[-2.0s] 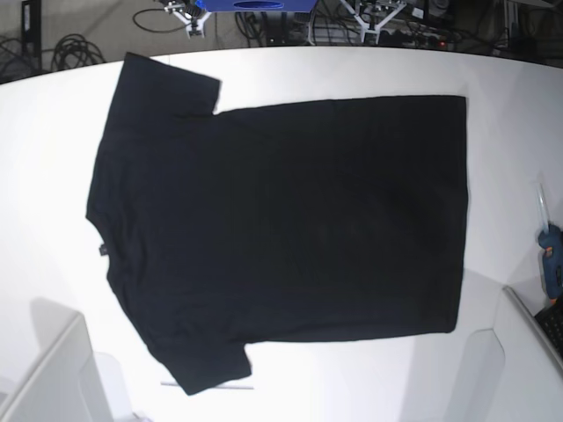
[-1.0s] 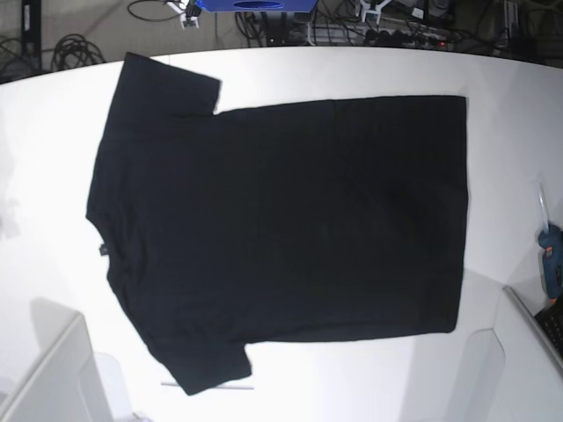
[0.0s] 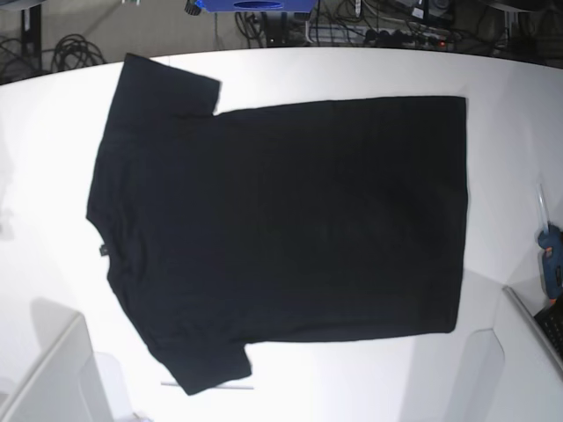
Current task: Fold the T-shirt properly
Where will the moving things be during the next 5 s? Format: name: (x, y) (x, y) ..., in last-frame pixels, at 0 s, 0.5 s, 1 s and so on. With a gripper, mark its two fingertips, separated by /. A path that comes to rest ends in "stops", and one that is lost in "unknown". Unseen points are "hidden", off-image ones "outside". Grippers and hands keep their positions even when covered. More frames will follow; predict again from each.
robot's left gripper: outside outside (419, 10)/(419, 9) (448, 32)/(448, 32) (478, 73)/(477, 73) (497, 80)/(484, 81) (497, 83)/(486, 86) (499, 96)/(467, 101) (515, 96)/(484, 102) (515, 95)/(484, 101) (514, 90)/(485, 97)
robot's right gripper: outside (117, 5)/(117, 5) (90, 27)/(90, 27) (72, 83)/(72, 83) (104, 121)/(88, 117) (110, 121)/(91, 115) (113, 115)/(96, 108) (105, 118)/(88, 112) (101, 113)/(82, 102) (116, 113)/(97, 103) (115, 111)/(97, 102)

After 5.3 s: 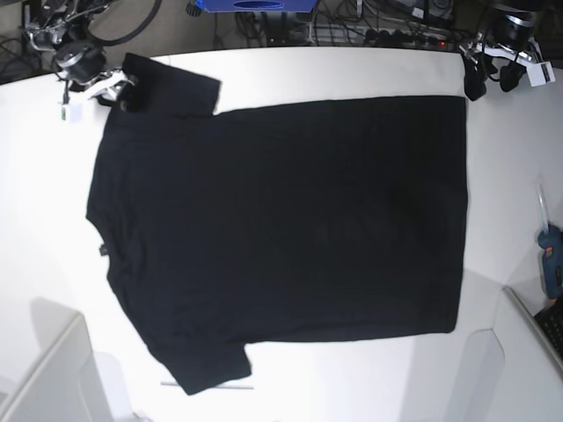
black T-shirt: (275, 222) (275, 222) (275, 222) (275, 222) (276, 218) (276, 205) (276, 191) (276, 192) (277, 202) (281, 212) (282, 216)
robot's left gripper: (502, 92)/(472, 99) (474, 99)/(446, 107) (452, 119)/(426, 126) (444, 122)/(432, 127) (435, 118)/(434, 119) (436, 97)/(435, 97) (449, 84)/(448, 84) (448, 94)/(447, 94) (449, 104)/(449, 104) (467, 123)/(467, 123) (466, 142)/(465, 143)
robot's right gripper: (132, 112)/(113, 105) (133, 111)/(113, 104) (133, 108)/(112, 102) (133, 108)/(112, 102) (119, 102)/(119, 102) (117, 78)/(117, 78) (109, 73)/(108, 73) (102, 110)/(101, 110) (98, 143)/(98, 143) (131, 186)/(131, 186) (138, 199)/(138, 199)

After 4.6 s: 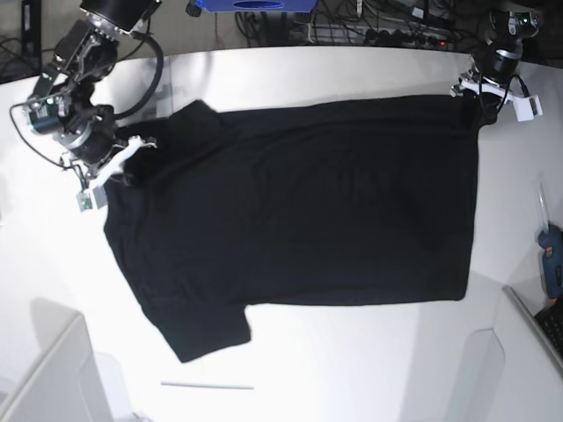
black T-shirt: (282, 214) (282, 217) (282, 223) (282, 225) (282, 227) (281, 228) (283, 226) (282, 214) (278, 194) (280, 185) (282, 198)
robot's left gripper: (469, 128)/(468, 128) (465, 147)/(464, 147) (465, 159)/(465, 159) (466, 168)/(465, 168) (459, 183)/(458, 183) (449, 183)/(449, 183) (449, 177)/(449, 178) (463, 128)/(463, 128) (461, 85)/(461, 86) (460, 77)/(459, 77) (459, 105)/(459, 105)
robot's right gripper: (136, 189)/(135, 189) (138, 199)/(138, 199) (134, 216)/(134, 216) (136, 221)/(135, 221) (141, 230)/(141, 230) (141, 231)/(141, 231) (131, 222)/(131, 222) (88, 167)/(88, 167) (81, 129)/(80, 129) (91, 110)/(90, 110) (91, 147)/(91, 147)

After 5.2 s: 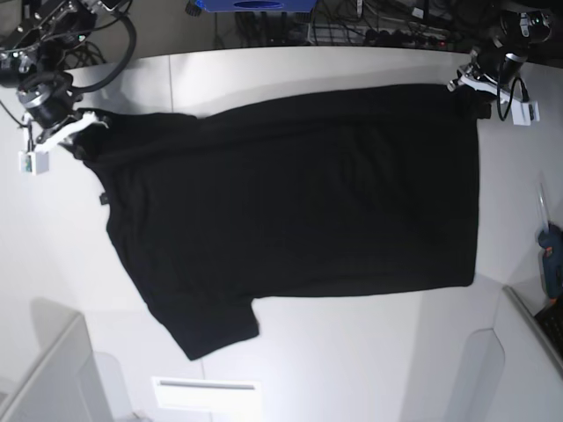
black T-shirt: (283, 206) (285, 215) (284, 217) stops
robot's left gripper: (460, 118)/(459, 118) (460, 134)/(460, 134) (461, 148)/(461, 148) (464, 151)/(464, 151) (464, 150)/(463, 150) (465, 157)/(464, 157) (464, 162)/(464, 162) (453, 165)/(452, 165) (454, 169)/(453, 169) (516, 168)/(489, 178) (501, 97)/(491, 101)
robot's right gripper: (87, 164)/(86, 164) (102, 194)/(102, 194) (105, 202)/(105, 202) (106, 204)/(105, 204) (106, 204)/(105, 204) (109, 216)/(108, 216) (120, 229)/(120, 229) (131, 225)/(131, 225) (122, 229)/(111, 224) (108, 210)/(92, 204) (109, 169)/(96, 159)

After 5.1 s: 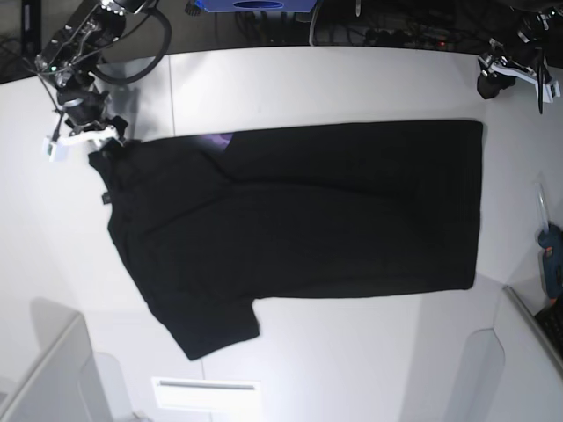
black T-shirt: (284, 221) (284, 221) (284, 221) (284, 220) (283, 217) (279, 208) (278, 197) (277, 191) (277, 185) (277, 177) (279, 167)
robot's left gripper: (500, 89)/(484, 98) (482, 120)/(461, 130) (483, 138)/(460, 148) (468, 141)/(467, 141) (467, 137)/(465, 138) (464, 127)/(463, 127) (465, 115)/(463, 115) (465, 109)/(463, 110) (466, 103)/(464, 103) (466, 92)/(464, 92) (468, 81)/(466, 82)
robot's right gripper: (111, 164)/(100, 153) (106, 167)/(95, 155) (111, 168)/(101, 156) (110, 169)/(102, 160) (103, 164)/(103, 163) (96, 151)/(95, 150) (91, 145)/(91, 145) (88, 143)/(87, 143) (88, 134)/(87, 134) (85, 129)/(84, 129) (89, 114)/(89, 113)

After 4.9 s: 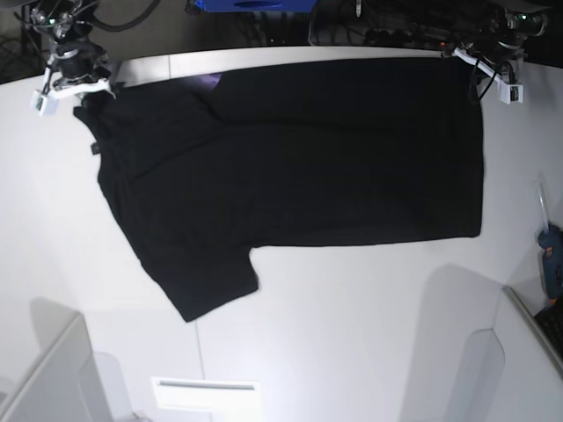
robot's left gripper: (467, 82)/(465, 82) (471, 82)/(469, 82) (471, 82)/(469, 82) (518, 72)/(489, 78) (553, 82)/(544, 85) (523, 95)/(523, 95) (524, 99)/(524, 99) (524, 99)/(524, 99) (526, 111)/(526, 111) (556, 160)/(529, 170) (511, 224)/(485, 232)
robot's right gripper: (89, 114)/(89, 113) (92, 99)/(91, 98) (93, 98)/(92, 98) (79, 98)/(64, 83) (77, 156)/(58, 145) (125, 244)/(102, 238) (150, 282)/(130, 276) (162, 279)/(141, 274) (155, 270)/(154, 270) (157, 265)/(156, 265) (155, 272)/(155, 272)

